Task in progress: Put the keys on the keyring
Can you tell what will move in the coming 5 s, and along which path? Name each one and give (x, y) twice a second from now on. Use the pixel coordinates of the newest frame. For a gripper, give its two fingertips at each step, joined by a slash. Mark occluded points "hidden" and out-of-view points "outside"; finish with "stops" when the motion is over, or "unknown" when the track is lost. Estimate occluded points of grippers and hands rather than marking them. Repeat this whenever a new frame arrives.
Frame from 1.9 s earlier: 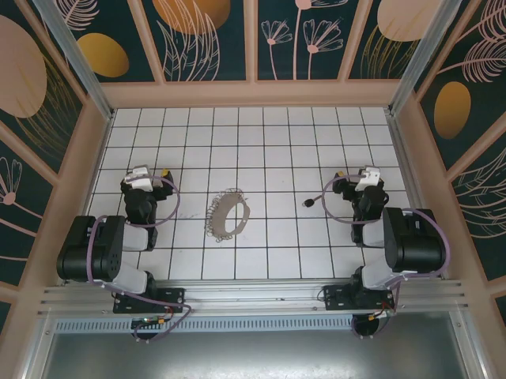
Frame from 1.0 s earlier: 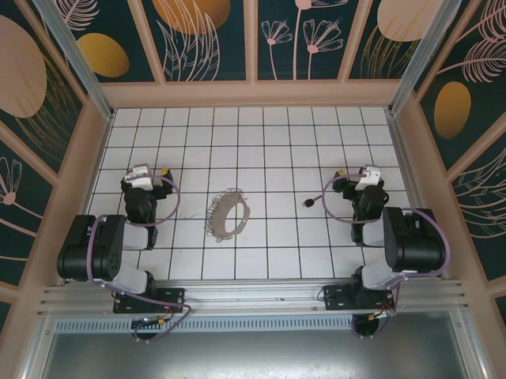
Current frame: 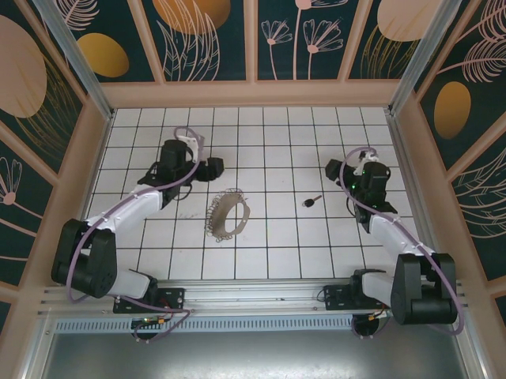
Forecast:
metal oval plate with keyrings: (227, 215) (227, 215) (227, 215) (227, 215) (227, 215) (227, 214) (227, 214) (243, 197) (262, 186) (270, 184) (279, 182)
robot's left gripper: (202, 162)/(220, 162) (229, 189)/(240, 192) (238, 199)/(245, 201) (239, 196)/(247, 200) (240, 197)/(247, 200) (240, 197)/(246, 200) (243, 197)/(243, 197) (251, 174)/(251, 174) (266, 167)/(266, 167) (278, 167)/(278, 167) (280, 164)/(280, 164)
robot's right gripper: (332, 162)/(349, 170) (310, 178)/(325, 185) (303, 181)/(317, 189) (302, 181)/(316, 189) (302, 181)/(315, 188) (302, 183)/(315, 190) (301, 182)/(314, 189) (296, 168)/(307, 171) (291, 154)/(300, 152) (287, 158)/(291, 153) (287, 165)/(288, 159)

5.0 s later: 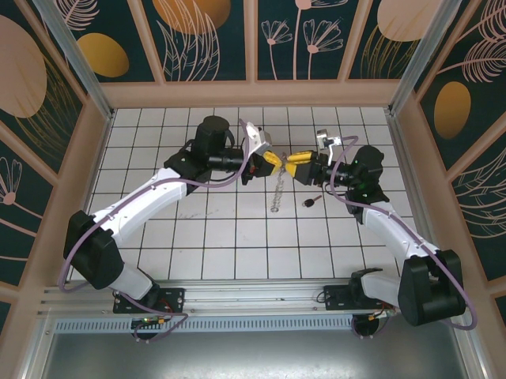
metal oval plate with keyrings: (279, 182) (278, 187) (278, 188) (278, 184) (284, 181) (283, 172) (283, 169) (281, 167) (277, 163) (273, 165) (275, 157)
robot's left gripper: (280, 164)/(280, 164) (284, 163)/(284, 163) (284, 163)/(284, 164) (282, 162)/(282, 162) (280, 157)/(282, 163) (275, 155)/(278, 163) (263, 140)/(267, 146) (268, 136)/(270, 140) (270, 137)/(271, 141) stops
robot's right gripper: (286, 165)/(288, 159) (287, 165)/(288, 159) (287, 163)/(287, 159) (285, 161)/(285, 161) (286, 154)/(286, 154) (287, 151)/(287, 151) (290, 144)/(290, 144) (292, 138)/(292, 138) (284, 137)/(284, 137) (282, 136)/(282, 136) (280, 137)/(280, 137)

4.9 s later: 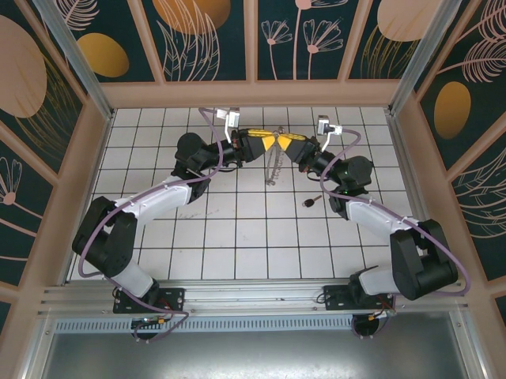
metal oval plate with keyrings: (275, 156) (273, 160) (279, 168) (276, 168) (279, 170) (279, 169) (277, 164) (283, 157) stops
robot's left gripper: (272, 136)/(273, 138) (274, 138)/(274, 138) (278, 143)/(278, 143) (279, 145)/(279, 145) (279, 146)/(279, 147) (279, 145)/(279, 145) (270, 129)/(275, 137) (271, 122)/(273, 127) (277, 127)/(278, 131) stops
robot's right gripper: (280, 137)/(280, 137) (280, 137)/(280, 137) (291, 133)/(293, 130) (290, 144)/(292, 139) (283, 147)/(285, 143) (282, 145)/(282, 145) (285, 139)/(285, 139) (294, 129)/(294, 129) (289, 126)/(289, 126) stops

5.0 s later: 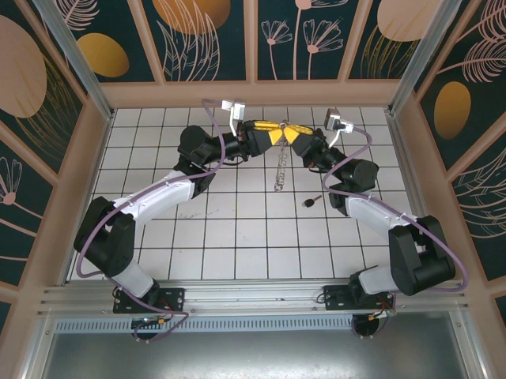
metal oval plate with keyrings: (282, 156) (284, 156) (285, 156) (286, 169) (284, 169) (281, 164) (287, 163) (285, 162) (282, 160) stops
robot's left gripper: (280, 128)/(280, 132) (280, 129)/(280, 129) (286, 134)/(286, 134) (285, 143)/(285, 143) (285, 150)/(285, 150) (285, 142)/(286, 149) (275, 131)/(278, 138) (281, 128)/(282, 134) (285, 131)/(285, 137) (274, 122)/(277, 132) (282, 133)/(284, 139)
robot's right gripper: (287, 128)/(287, 128) (285, 128)/(285, 128) (301, 131)/(304, 125) (297, 143)/(299, 137) (290, 147)/(291, 142) (288, 145)/(288, 145) (297, 135)/(297, 135) (293, 132)/(293, 132) stops

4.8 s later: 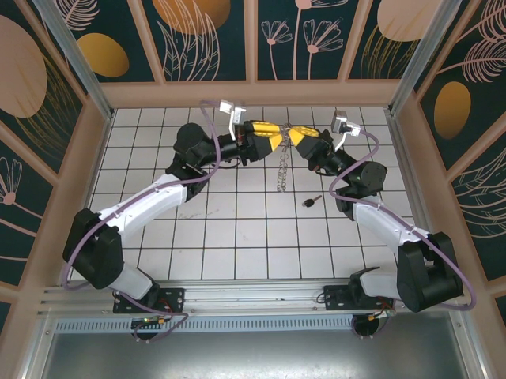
metal oval plate with keyrings: (283, 158) (284, 158) (284, 158) (291, 162) (292, 168) (287, 173) (288, 169) (294, 163) (292, 159) (285, 157) (291, 162)
robot's left gripper: (278, 129)/(280, 137) (284, 132)/(285, 138) (287, 133)/(287, 134) (290, 135)/(290, 135) (291, 143)/(291, 143) (291, 147)/(291, 148) (289, 138)/(291, 145) (274, 117)/(277, 124) (283, 123)/(284, 128) (285, 125)/(286, 130) (289, 131)/(290, 135)
robot's right gripper: (292, 130)/(292, 130) (292, 130)/(292, 130) (292, 130)/(292, 130) (310, 130)/(313, 123) (303, 144)/(305, 139) (295, 148)/(296, 144) (293, 145)/(294, 144) (302, 135)/(302, 134) (295, 134)/(295, 134) stops

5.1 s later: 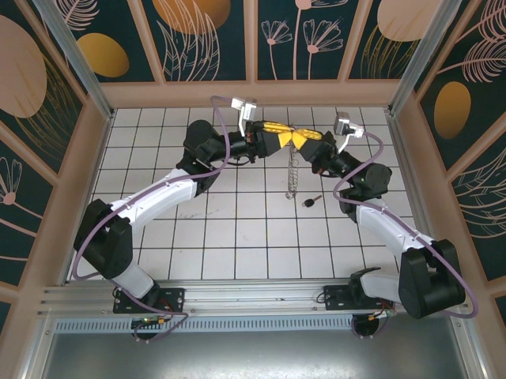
metal oval plate with keyrings: (293, 163) (289, 164) (284, 166) (279, 167) (274, 168) (273, 165) (270, 165) (269, 171) (263, 169) stops
robot's left gripper: (290, 131)/(290, 135) (290, 133)/(290, 133) (291, 142)/(291, 142) (281, 148)/(281, 148) (278, 149)/(278, 149) (275, 144)/(275, 144) (268, 148)/(269, 148) (266, 149)/(266, 150) stops
robot's right gripper: (294, 133)/(294, 133) (294, 133)/(294, 133) (319, 129)/(323, 123) (328, 142)/(334, 144) (328, 148)/(334, 152) (322, 172)/(328, 177) (307, 194)/(315, 197) (304, 192)/(313, 195) (306, 183)/(315, 186) (304, 195)/(312, 199) (308, 191)/(315, 195)

